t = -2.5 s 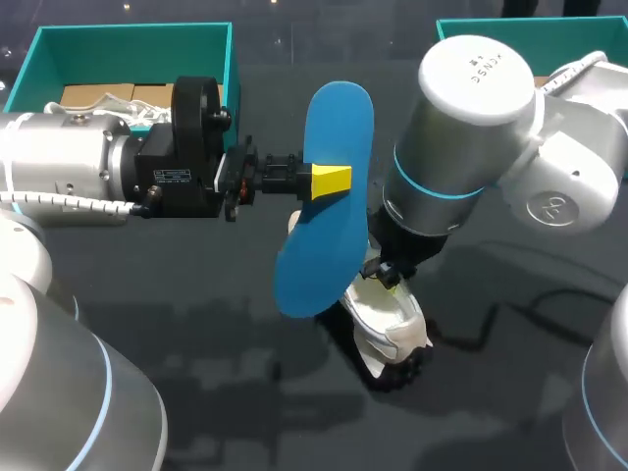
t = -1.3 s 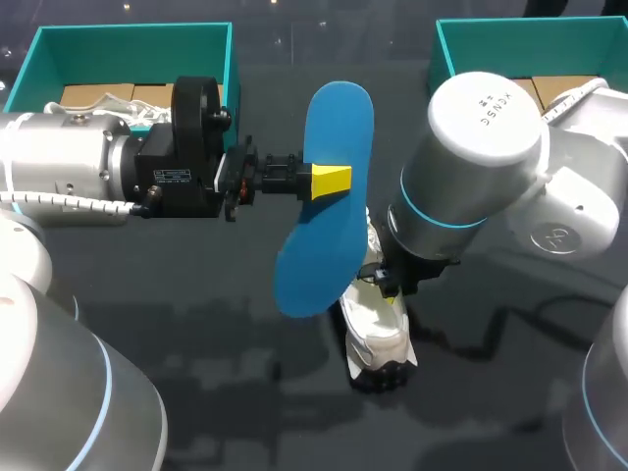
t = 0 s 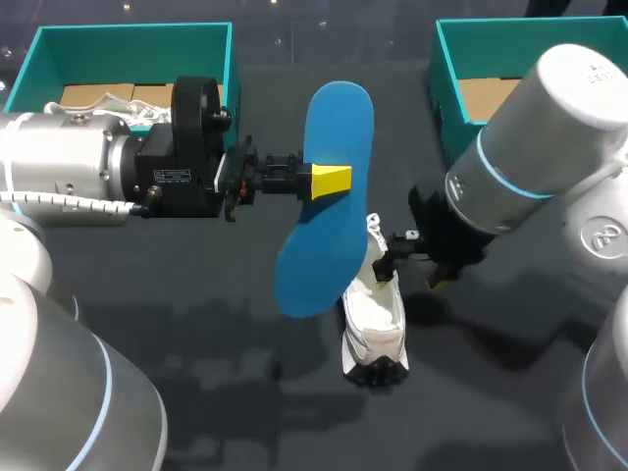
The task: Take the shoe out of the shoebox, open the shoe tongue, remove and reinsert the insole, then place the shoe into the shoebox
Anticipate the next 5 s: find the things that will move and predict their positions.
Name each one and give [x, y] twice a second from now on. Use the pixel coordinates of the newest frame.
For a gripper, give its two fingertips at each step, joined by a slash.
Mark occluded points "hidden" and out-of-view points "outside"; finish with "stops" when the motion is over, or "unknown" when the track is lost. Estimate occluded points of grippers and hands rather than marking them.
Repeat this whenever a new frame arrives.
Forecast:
black and blue insole: [328, 202] [328, 202] [328, 202] [331, 195] [335, 187] [331, 181] [323, 190] [319, 172] [339, 178] [350, 178] [366, 182]
robot's left gripper: [350, 175]/[350, 177] [350, 175]/[350, 177] [350, 175]/[350, 177] [351, 183]/[351, 186] [356, 185]/[356, 189] [348, 183]/[348, 187] [346, 201]/[346, 204] [337, 185]/[337, 188] [362, 194]/[362, 196] [367, 193]/[366, 195] [393, 213]/[392, 214]
robot's right gripper: [378, 287]/[424, 286] [386, 256]/[432, 260] [407, 238]/[450, 249] [421, 207]/[448, 233] [429, 194]/[447, 227] [448, 174]/[455, 213] [448, 173]/[455, 213] [448, 173]/[456, 213] [432, 165]/[434, 206] [423, 155]/[426, 196] [385, 150]/[391, 191]

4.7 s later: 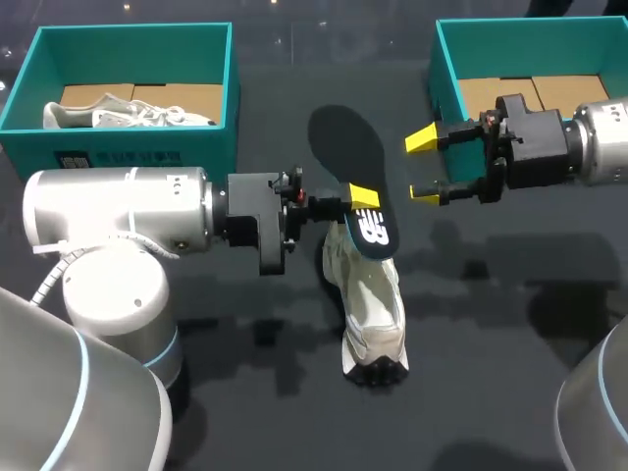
black and blue insole: [354, 181] [374, 183] [376, 183] [379, 183] [385, 200] [385, 208] stops
robot's left gripper: [376, 203]/[376, 205] [399, 208]/[399, 209] [404, 208]/[404, 210] [405, 211]/[405, 212] [370, 186]/[358, 217] [331, 173]/[298, 208] [333, 113]/[292, 155] [363, 80]/[309, 120] [391, 94]/[328, 117] [411, 108]/[347, 116] [408, 113]/[347, 116]
robot's right gripper: [406, 149]/[411, 191] [380, 158]/[385, 188] [377, 172]/[379, 189] [376, 181]/[376, 184] [382, 196]/[382, 198] [380, 210]/[380, 212] stops

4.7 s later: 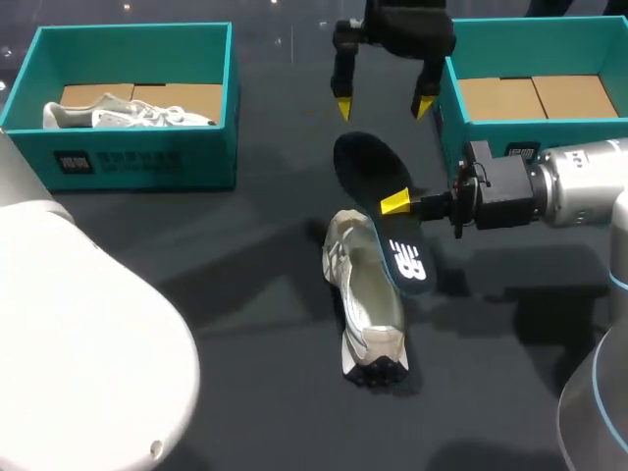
black and blue insole: [383, 211] [383, 211] [383, 211] [383, 211] [383, 211] [383, 211] [383, 211] [382, 211] [381, 212] [375, 218] [372, 223]
robot's left gripper: [410, 115]/[348, 117] [398, 117]/[335, 123] [371, 126]/[309, 145] [354, 121]/[297, 155] [349, 145]/[298, 185] [347, 148]/[311, 196] [340, 164]/[317, 214] [338, 162]/[326, 212] [353, 176]/[348, 221] [366, 194]/[364, 214] [370, 196]/[368, 209]
robot's right gripper: [380, 210]/[380, 212] [380, 210]/[380, 212] [380, 210]/[380, 212] [380, 210]/[380, 212] [380, 210]/[380, 212] [380, 210]/[380, 212] [380, 210]/[380, 212] [380, 210]/[380, 212] [378, 209]/[378, 211] [372, 215]/[372, 217] [367, 219]/[367, 222]

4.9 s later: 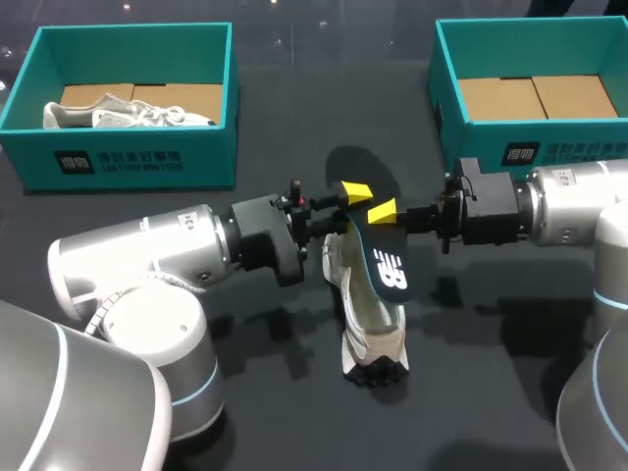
black and blue insole: [372, 223] [371, 224] [374, 222] [363, 239] [364, 273] [366, 307] [366, 329] [366, 348] [372, 338] [375, 336] [364, 335]
robot's left gripper: [370, 196]/[368, 211] [370, 196]/[369, 206] [375, 202]/[374, 205] [364, 215]/[363, 218] [371, 270]/[369, 272] [367, 276]/[365, 279] [371, 293]/[369, 296] [376, 328]/[375, 332] [380, 321]/[379, 325] [385, 323]/[384, 327] [370, 317]/[370, 321]
robot's right gripper: [367, 219]/[367, 222] [366, 221]/[366, 224] [369, 221]/[369, 224] [404, 222]/[408, 244] [432, 249]/[441, 261] [446, 271]/[459, 265] [470, 299]/[484, 275] [473, 331]/[479, 290] [462, 333]/[463, 288] [436, 336]/[427, 285] [428, 341]/[415, 290]

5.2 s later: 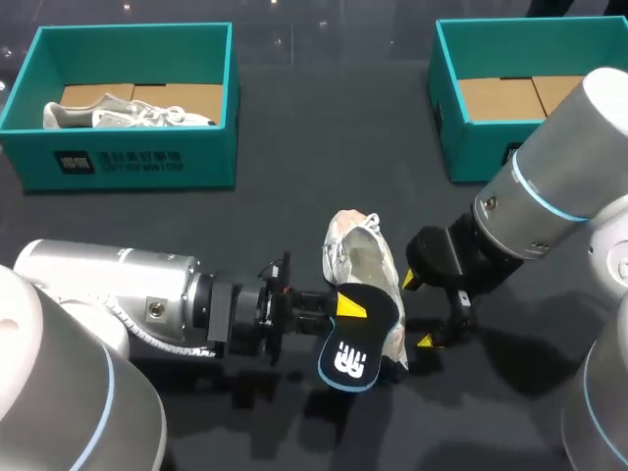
black and blue insole: [359, 335] [355, 337] [364, 336] [376, 326] [382, 318] [379, 311] [382, 306] [381, 299] [375, 299] stops
robot's left gripper: [365, 319]/[364, 323] [361, 322]/[360, 326] [371, 323]/[370, 327] [379, 317]/[378, 321] [387, 319]/[387, 323] [385, 312]/[385, 316] [391, 308]/[391, 312] [389, 303]/[389, 306] [380, 305]/[380, 308] [375, 303]/[375, 307] [373, 305]/[373, 308]

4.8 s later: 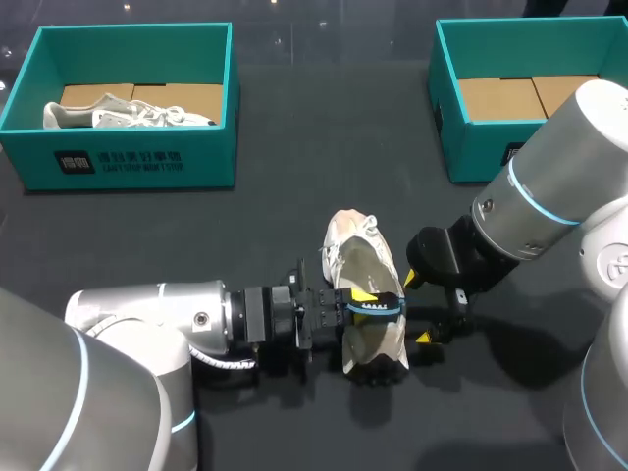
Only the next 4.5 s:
black and blue insole: [375, 303] [373, 300] [377, 304] [377, 304] [374, 297] [371, 291] [373, 291] [372, 288] [369, 283] [369, 283]
robot's left gripper: [376, 304]/[376, 308] [372, 304]/[372, 307] [375, 295]/[376, 310] [382, 298]/[383, 314] [389, 308]/[390, 311] [375, 301]/[375, 305] [379, 289]/[381, 309] [392, 302]/[393, 312] [378, 300]/[378, 303] [384, 290]/[387, 309]

